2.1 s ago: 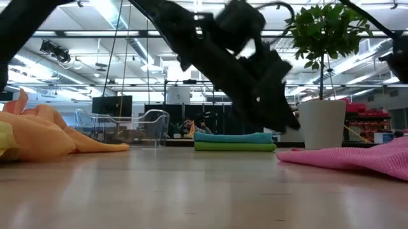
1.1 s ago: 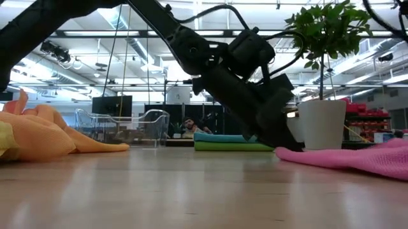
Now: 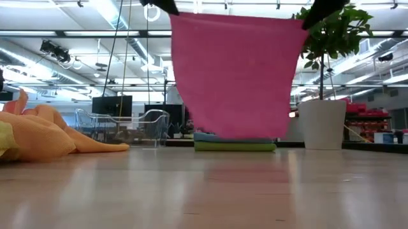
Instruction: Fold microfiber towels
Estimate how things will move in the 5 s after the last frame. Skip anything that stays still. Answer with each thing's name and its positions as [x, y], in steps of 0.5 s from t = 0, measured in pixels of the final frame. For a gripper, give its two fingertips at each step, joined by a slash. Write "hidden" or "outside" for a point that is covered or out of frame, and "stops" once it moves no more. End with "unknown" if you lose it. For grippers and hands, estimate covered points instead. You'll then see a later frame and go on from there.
pink towel: [236, 73] [242, 106] [229, 140] [228, 151] [233, 157] [232, 159] [239, 160] [218, 162] [215, 161] [207, 163] [204, 171]
robot's left gripper: [176, 17]/[176, 17] [123, 75]/[123, 74] [105, 111]/[105, 111] [104, 127]/[104, 127] [115, 129]/[118, 126] [130, 120]/[133, 115] [118, 164]/[118, 164] [113, 158]/[114, 157] [162, 130]/[163, 130] [144, 164]/[144, 163] [184, 100]/[184, 99]
robot's right gripper: [305, 29]/[305, 29] [375, 81]/[375, 81] [381, 120]/[381, 120] [331, 133]/[331, 133] [325, 135]/[326, 135] [310, 125]/[315, 127] [333, 133]/[333, 133] [276, 156]/[276, 156] [301, 114]/[301, 114] [320, 156]/[320, 156] [274, 100]/[274, 100]

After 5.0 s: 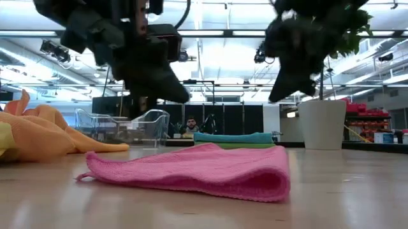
pink towel: [204, 171] [204, 171] [231, 175] [272, 182] [287, 183] [287, 183] [287, 183] [287, 183] [285, 181] [277, 177] [270, 191]
robot's left gripper: [184, 100]/[184, 99] [152, 144]/[152, 143] [136, 159]/[135, 159] [162, 96]/[161, 95] outside [228, 76]/[209, 68] [225, 136]/[191, 142] [221, 174]/[191, 184] [206, 176]/[203, 177] [198, 106]/[197, 105] [152, 202]/[144, 204]
robot's right gripper: [274, 100]/[274, 100] [300, 145]/[300, 146] [268, 183]/[268, 184] [402, 186]/[402, 186] outside outside outside outside outside outside outside

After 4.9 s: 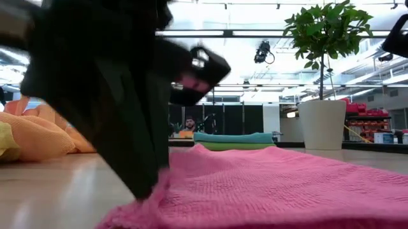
pink towel: [271, 191] [268, 191] [247, 190] [235, 192] [233, 192] [229, 192] [224, 192] [246, 151] [275, 99] [271, 137] [250, 155]
robot's left gripper: [152, 191]/[148, 192] [143, 206]/[119, 213] [148, 192]/[50, 218] [144, 134]/[39, 143] [106, 203]/outside outside outside outside [162, 52]/[160, 50] [220, 52]/[220, 50] [175, 134]/[176, 134]
robot's right gripper: outside outside outside outside outside outside outside outside outside [303, 62]/[303, 62] [263, 120]/[264, 120]

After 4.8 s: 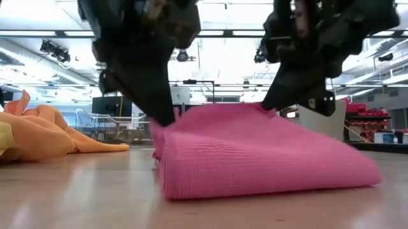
pink towel: [257, 156] [239, 152] [218, 152] [192, 153] [172, 152] [167, 153] [163, 155] [178, 154] [193, 154] [207, 153] [213, 153]
robot's left gripper: [170, 126]/[170, 126] [176, 128]/[177, 128] [169, 124]/[169, 124] [156, 122]/[157, 122] [146, 120]/[152, 123] [144, 121]/[145, 121] [143, 149]/[144, 149] [185, 103]/[186, 102] [153, 146]/[154, 145] [192, 132]/[192, 132] [161, 118]/[160, 117]
robot's right gripper: [267, 111]/[267, 112] [255, 120]/[255, 121] [240, 98]/[246, 109] [245, 125]/[245, 125] [223, 106]/[224, 108] [213, 125]/[214, 125] [223, 155]/[223, 155] [238, 98]/[238, 98] [264, 156]/[264, 156] [299, 146]/[299, 146] [274, 110]/[272, 112]

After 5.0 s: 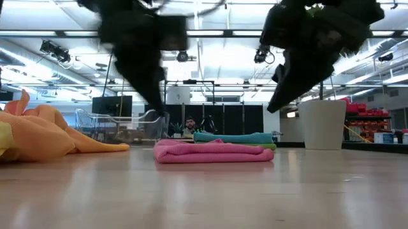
pink towel: [213, 153] [213, 153] [213, 153] [213, 153] [215, 153] [220, 147] [224, 110] [227, 98] [229, 125] [226, 128] [226, 130]
robot's left gripper: [161, 118]/[160, 117] [175, 128]/[163, 138] [166, 154]/[154, 168] [167, 151]/[159, 162] [164, 168]/[161, 176] [170, 161]/[170, 161] [184, 78]/[184, 78] [208, 63]/[208, 62] [208, 122]/[208, 122] [200, 128]/[200, 128] [202, 118]/[204, 118]
robot's right gripper: [274, 110]/[272, 112] [267, 141]/[256, 133] [267, 152]/[252, 142] [274, 162]/[261, 156] [270, 161]/[265, 159] [264, 145]/[263, 145] [250, 72]/[250, 74] [249, 73]/[250, 73] [255, 129]/[255, 128] [257, 130]/[257, 129] [248, 108]/[250, 111]

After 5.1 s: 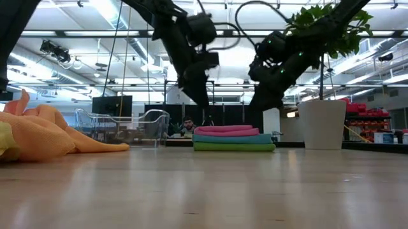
yellow towel: [3, 141] [3, 141] [3, 141] [3, 141] [3, 141] [12, 140] [20, 139] [122, 75] [205, 77] [223, 129] [237, 154]
orange towel: [45, 135] [45, 135] [45, 135] [45, 135] [45, 135] [51, 135] [55, 135] [63, 135] [67, 135] stops
robot's left gripper: [204, 108]/[207, 107] [196, 101]/[196, 100] [113, 101]/[117, 97] [63, 113]/[63, 100] outside outside outside [145, 8]/[145, 7] [204, 47]/[205, 46] [200, 85]/[212, 55] [172, 99]/[179, 84]
robot's right gripper: [245, 114]/[246, 115] [245, 132]/[245, 132] [247, 77]/[247, 78] [260, 82]/[260, 82] [259, 97]/[259, 98] [252, 98]/[252, 99] [242, 98]/[243, 99] [249, 88]/[249, 88] [339, 123]/[339, 123] [314, 113]/[314, 116] [250, 138]/[257, 148]

